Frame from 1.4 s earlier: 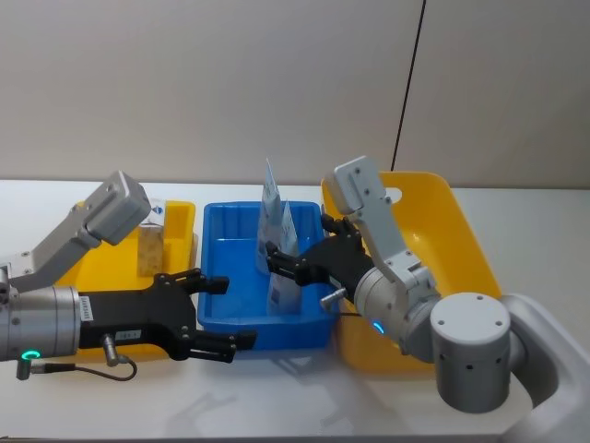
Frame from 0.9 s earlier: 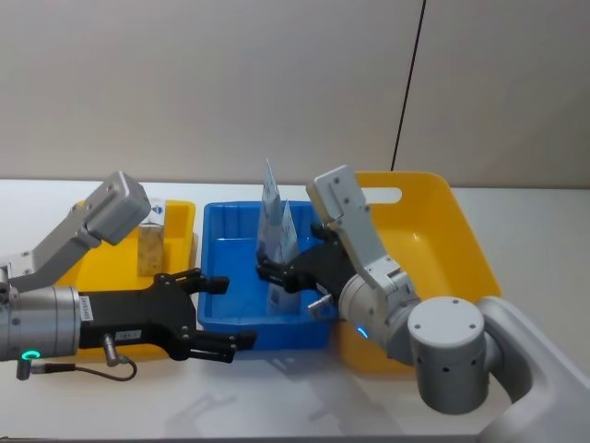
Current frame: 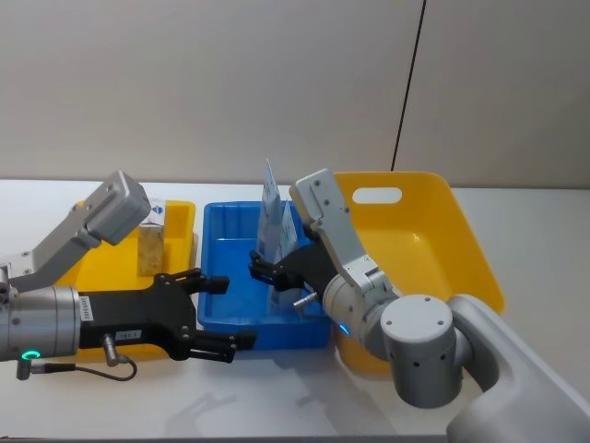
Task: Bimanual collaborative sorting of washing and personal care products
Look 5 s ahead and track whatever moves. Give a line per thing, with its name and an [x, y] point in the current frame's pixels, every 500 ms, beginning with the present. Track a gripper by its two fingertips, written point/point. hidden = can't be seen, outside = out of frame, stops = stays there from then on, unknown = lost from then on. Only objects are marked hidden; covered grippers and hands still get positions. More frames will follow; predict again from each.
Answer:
light blue and white tube: [285, 264] [285, 264] [283, 263] [281, 261] [281, 243] [285, 200] [317, 145] [363, 116] [399, 128] [414, 216] [415, 248]
robot's right gripper: [253, 254]/[304, 226] [261, 248]/[296, 229] [274, 241]/[285, 236] [278, 240]/[282, 238] [279, 222]/[283, 220] [289, 172]/[293, 170] [325, 118]/[329, 116] [375, 88]/[380, 87] [414, 106]/[419, 104] [413, 117]/[442, 108] [404, 125]/[460, 107]

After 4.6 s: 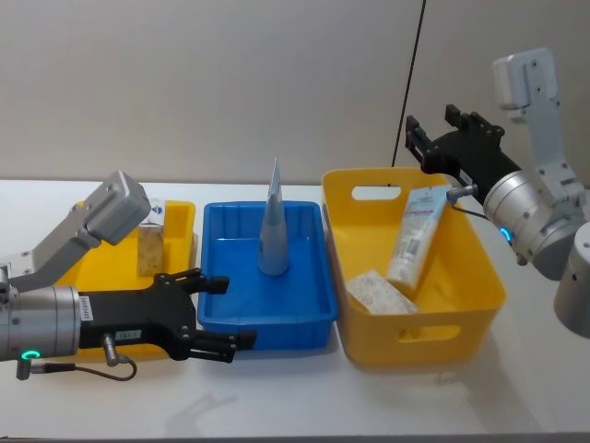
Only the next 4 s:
light blue and white tube: [417, 237] [415, 250] [414, 256] stops
robot's left gripper: [228, 284]/[253, 337] [228, 284]/[253, 337] [228, 284]/[253, 337] [228, 277]/[254, 329] [212, 248]/[247, 292] [185, 216]/[227, 248] [180, 207]/[224, 237] stops
robot's right gripper: [412, 119]/[446, 108] [403, 126]/[463, 107] [404, 127]/[464, 107] [401, 128]/[461, 108] [380, 139]/[436, 115] [363, 175]/[413, 144] [356, 201]/[401, 167] [353, 209]/[397, 174] [353, 211]/[396, 176]

